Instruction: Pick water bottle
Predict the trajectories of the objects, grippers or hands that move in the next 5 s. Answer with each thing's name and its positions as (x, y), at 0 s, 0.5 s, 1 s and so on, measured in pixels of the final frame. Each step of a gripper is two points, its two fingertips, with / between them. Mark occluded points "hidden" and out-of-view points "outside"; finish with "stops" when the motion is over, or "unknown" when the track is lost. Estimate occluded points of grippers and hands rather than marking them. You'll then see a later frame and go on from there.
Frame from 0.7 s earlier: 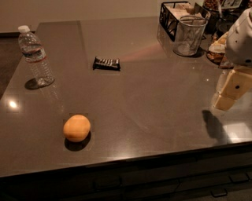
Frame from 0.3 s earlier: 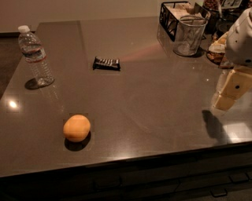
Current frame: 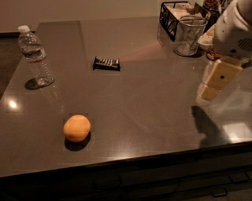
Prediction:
robot gripper: (202, 103)/(205, 79) (175, 90)/(179, 67) (147, 84)/(151, 62) (117, 80)/(122, 59) (83, 76)/(90, 55) (61, 72)/(69, 52) (38, 68)/(48, 48) (31, 66)/(41, 47) (24, 65)/(35, 46) (20, 62)/(30, 46) (20, 57)/(26, 46)

